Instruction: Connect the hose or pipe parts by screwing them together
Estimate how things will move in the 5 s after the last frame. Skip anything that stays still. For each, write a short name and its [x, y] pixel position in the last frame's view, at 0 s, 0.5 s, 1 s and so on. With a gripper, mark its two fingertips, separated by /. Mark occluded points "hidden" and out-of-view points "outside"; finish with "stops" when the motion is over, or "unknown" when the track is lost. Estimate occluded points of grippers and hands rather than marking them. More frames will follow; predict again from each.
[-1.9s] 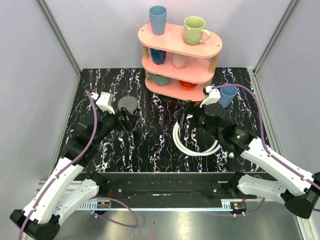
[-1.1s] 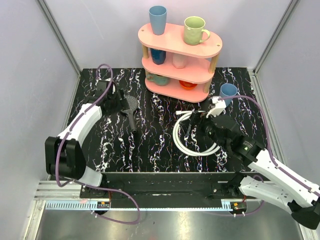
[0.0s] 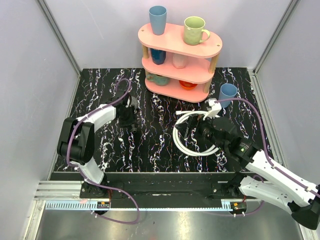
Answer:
grey shower head: [130, 110] [130, 120] [131, 124] [133, 126] [136, 128] [141, 126] [141, 114] [142, 116] [142, 118] [143, 117] [134, 108]
left gripper: [135, 119]/[129, 121] [134, 133]/[130, 137] [134, 139]/[132, 144] [136, 143]/[134, 148] [138, 146]/[135, 151] [141, 140]/[137, 145] [146, 133]/[144, 136] [149, 130]/[147, 133] [153, 131]/[151, 134] [151, 129]/[149, 132] [137, 119]/[134, 122]
right gripper: [176, 126]/[185, 139] [174, 127]/[182, 139] [167, 126]/[173, 136] [150, 122]/[155, 128] [137, 119]/[141, 124] [142, 117]/[148, 120] [141, 103]/[143, 105] [141, 105]/[143, 107] [141, 108]/[143, 110] [144, 108]/[146, 110] [156, 99]/[162, 105]

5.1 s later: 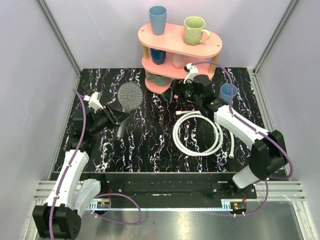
grey shower head: [129, 104] [132, 114] [133, 116] [137, 119] [138, 121] [139, 125] [139, 123] [123, 113] [112, 117] stops
left gripper: [130, 114]/[127, 117] [132, 124]/[130, 127] [134, 127]/[132, 130] [142, 130]/[140, 133] [143, 133]/[141, 136] [144, 135]/[142, 138] [144, 134]/[142, 137] [130, 123]/[127, 127] [120, 126]/[116, 131] stops
right gripper: [162, 94]/[170, 103] [157, 101]/[164, 106] [148, 104]/[150, 106] [143, 102]/[145, 105] [141, 103]/[143, 106] [141, 106]/[143, 108] [145, 104]/[148, 107] [166, 91]/[176, 97] [172, 104]/[180, 111] [173, 110]/[180, 115] [170, 113]/[175, 116]

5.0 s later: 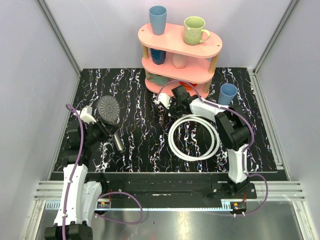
grey shower head: [111, 118] [111, 119] [111, 119] [111, 119] [109, 116] [97, 98] [91, 91] [92, 91] [94, 91] [96, 91] [97, 92]
white coiled hose: [197, 136] [190, 138] [189, 139] [189, 140] [187, 139] [176, 136] [172, 137] [170, 140] [167, 144] stops
left gripper: [119, 127]/[115, 131] [119, 128]/[115, 132] [119, 128]/[115, 133] [119, 128]/[115, 133] [118, 125]/[114, 129] [111, 105]/[106, 110] [108, 96]/[103, 99] [109, 94]/[104, 98] stops
right gripper: [170, 113]/[175, 116] [162, 111]/[167, 114] [160, 115]/[165, 119] [158, 116]/[164, 120] [157, 111]/[161, 115] [148, 92]/[151, 96] [146, 96]/[148, 101] [141, 104]/[141, 108] [135, 110]/[135, 114] [133, 113]/[133, 116] [132, 115]/[132, 118]

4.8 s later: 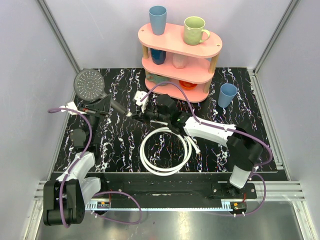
grey shower head: [97, 91] [97, 92] [99, 94] [105, 94] [107, 91] [111, 88] [112, 87] [111, 90] [111, 91] [106, 93] [106, 95]
white coiled hose: [166, 146] [166, 146] [167, 147] [170, 150] [170, 151] stops
left gripper: [111, 94]/[106, 98] [112, 95]/[107, 98] [114, 97]/[109, 100] [120, 98]/[115, 101] [121, 96]/[116, 99] [124, 93]/[119, 97] [125, 93]/[120, 96] [124, 94]/[119, 97] [124, 95]/[119, 98] [120, 96]/[116, 101] [119, 98]/[115, 102]
right gripper: [133, 115]/[132, 118] [132, 116]/[131, 119] [133, 117]/[132, 120] [137, 119]/[136, 122] [138, 117]/[137, 120] [140, 116]/[139, 119] [142, 115]/[141, 118] [143, 114]/[142, 117] [143, 114]/[142, 116] [141, 110]/[140, 113] [141, 110]/[140, 113]

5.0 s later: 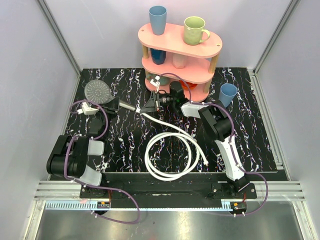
grey shower head: [106, 95] [109, 102] [108, 102] [81, 99] [83, 110] [85, 110] [85, 106] [79, 102] [79, 103] stops
white coiled hose: [173, 151] [173, 152] [173, 152] [173, 152] [173, 152] [173, 153] [172, 151] [167, 149] [166, 149] stops
left gripper: [119, 98]/[115, 103] [121, 105]/[117, 111] [120, 105]/[117, 111] [95, 101]/[92, 106] [96, 115]/[92, 119] [98, 115]/[94, 119] [99, 110]/[94, 114] [94, 103]/[90, 108] stops
right gripper: [141, 110]/[140, 113] [145, 102]/[147, 105] [149, 111]/[160, 115] [141, 124]/[148, 130] [138, 131]/[148, 135] [138, 129]/[140, 133] [138, 117]/[139, 122] [128, 110]/[128, 115] [125, 110]/[124, 115] [120, 112]/[119, 117] [119, 113]/[119, 117]

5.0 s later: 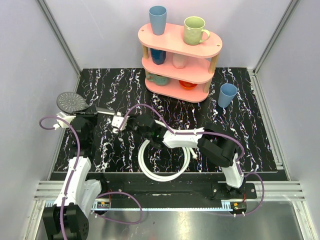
grey shower head: [81, 104] [81, 105] [82, 106] [88, 105] [95, 103] [104, 101] [113, 98] [113, 96] [113, 98] [113, 100] [112, 101]
white coiled hose: [164, 149] [164, 149] [164, 150] [166, 151] [168, 152] [171, 154] [173, 155] stops
left gripper: [95, 104]/[91, 109] [96, 105]/[92, 110] [98, 106]/[94, 111] [103, 106]/[99, 110] [109, 104]/[104, 108] [116, 104]/[112, 108] [124, 103]/[119, 107] [124, 101]/[120, 105] [126, 103]/[121, 107] [125, 105]/[121, 109] [123, 107]/[118, 110]
right gripper: [119, 113]/[118, 118] [118, 113]/[118, 118] [118, 114]/[118, 119] [125, 115]/[124, 119] [131, 116]/[130, 120] [137, 120]/[136, 123] [139, 123]/[138, 126] [139, 122]/[138, 125] [139, 118]/[140, 122] [141, 118]/[152, 122] [140, 136]/[147, 142]

